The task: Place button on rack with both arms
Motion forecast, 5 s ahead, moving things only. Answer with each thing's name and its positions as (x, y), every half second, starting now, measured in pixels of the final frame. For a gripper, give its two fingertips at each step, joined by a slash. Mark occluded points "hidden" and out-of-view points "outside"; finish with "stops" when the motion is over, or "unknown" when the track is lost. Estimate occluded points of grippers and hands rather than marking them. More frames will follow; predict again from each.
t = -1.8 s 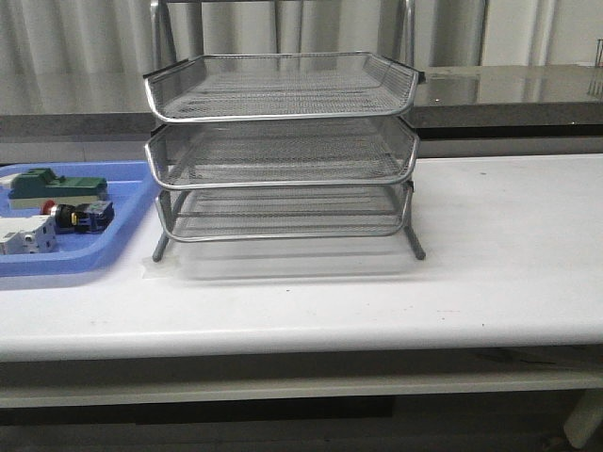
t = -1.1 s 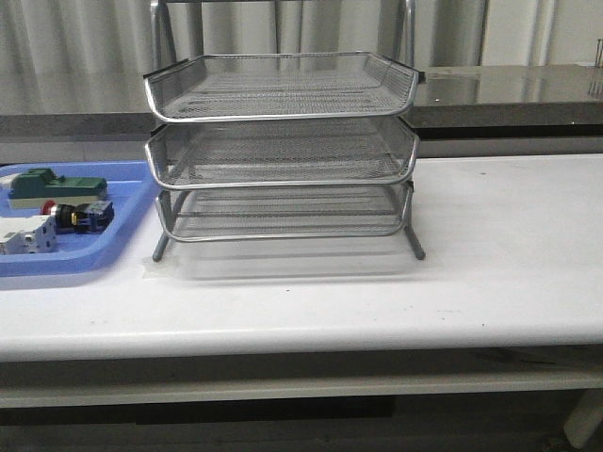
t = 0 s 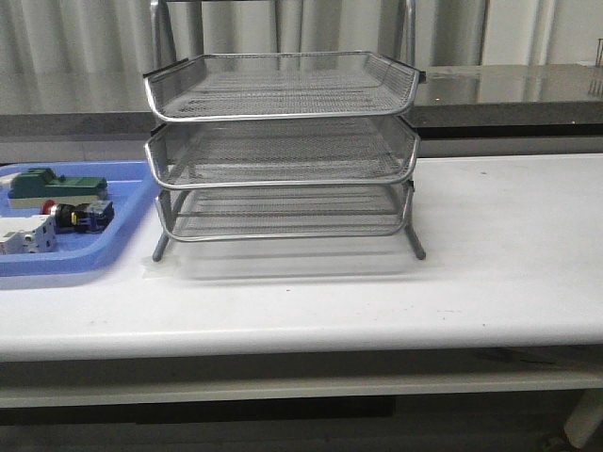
silver mesh tray: (283, 153) (283, 153) (283, 153) (283, 153) (283, 153) (283, 153) (281, 153) (280, 152) (279, 156) (280, 171) (280, 185)
robot's right gripper: outside outside outside (496, 81)/(553, 128) (424, 124)/(473, 158) (391, 154)/(435, 183) (361, 158)/(399, 188) (369, 169)/(385, 182) (371, 179)/(387, 192) (399, 212)/(418, 227) (424, 228)/(436, 237)

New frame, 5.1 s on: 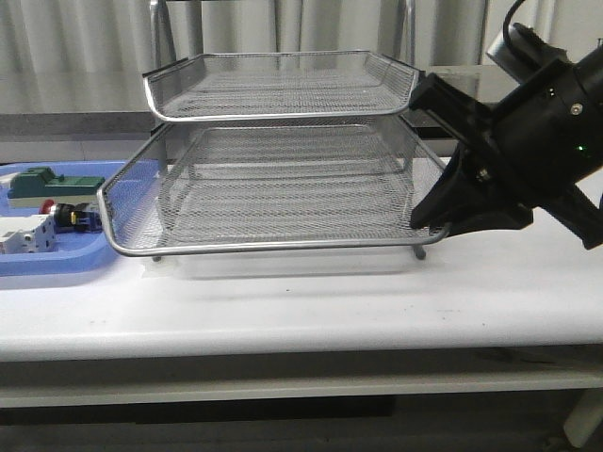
robot's right gripper: (424, 228)/(436, 238) (416, 210)/(465, 243) (447, 124)/(501, 155) outside outside outside stops

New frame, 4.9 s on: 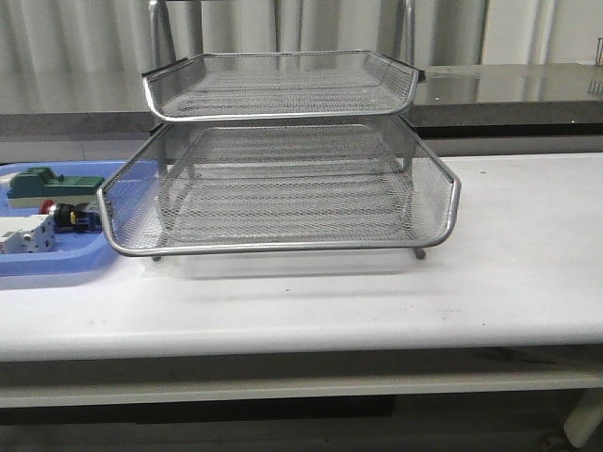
red-capped push button: (77, 216) (77, 216) (77, 216) (77, 216) (77, 216) (77, 216) (77, 216) (77, 216) (76, 216) (71, 198) (58, 138)
robot's left gripper: outside outside outside outside/(21, 67) (47, 137)/(70, 158) (76, 175)/(92, 198) (80, 184)/(93, 210) (81, 209)/(93, 234) (86, 218)/(93, 234) (81, 211)/(86, 224) (85, 132)/(93, 143)

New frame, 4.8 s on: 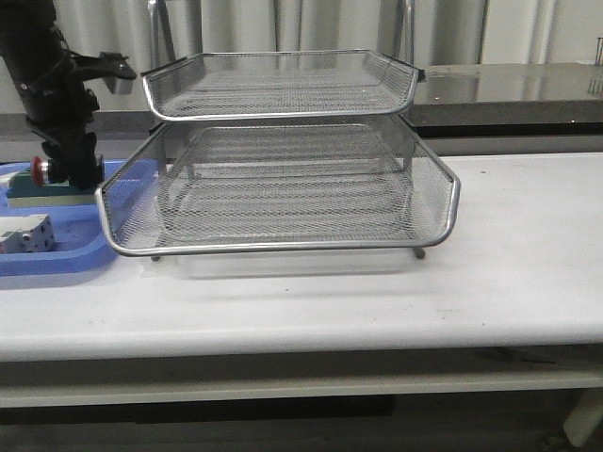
red-capped push button: (68, 171) (43, 89) (18, 15) (61, 3) (162, 63) (271, 162) (275, 175) (275, 196) stops
robot's left gripper: (81, 169)/(87, 181) (72, 70)/(83, 80) (18, 2)/(32, 12) outside (240, 61)/(250, 70) (302, 160)/(313, 173) (304, 174)/(315, 187) (300, 168)/(321, 193) (306, 110)/(334, 127) outside outside

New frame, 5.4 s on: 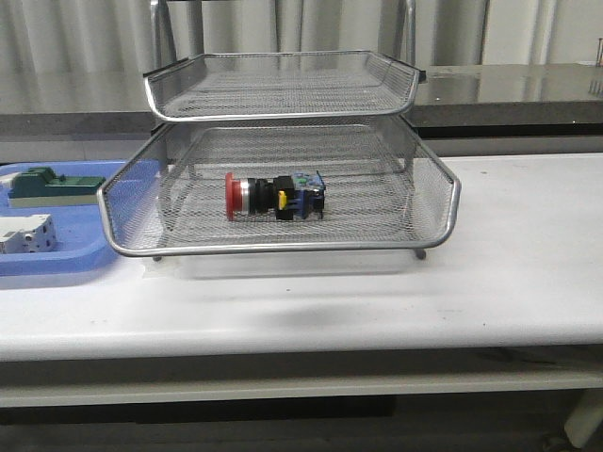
red-capped push button: (275, 196) (275, 196) (275, 196) (275, 196) (275, 196) (275, 196) (275, 196) (275, 196) (275, 195) (276, 189) (277, 184)
robot's right gripper: outside outside outside outside outside outside outside (601, 187)/(601, 187) (383, 276)/(383, 276) (298, 336)/(298, 336) (289, 266)/(289, 266)

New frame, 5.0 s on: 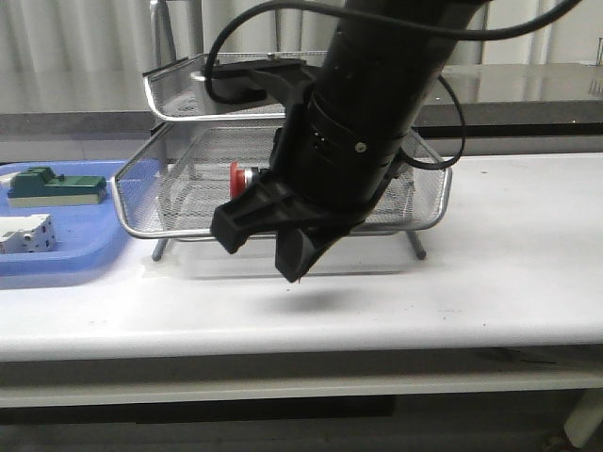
silver mesh tray: (282, 176) (282, 167) (282, 158) (282, 151) stops
red-capped push button: (277, 184) (278, 171) (278, 159) (279, 149) stops
robot's right gripper: (289, 266)/(289, 266) (318, 211)/(318, 211) (324, 208)/(324, 208) (376, 138)/(376, 138) outside outside outside outside outside outside outside

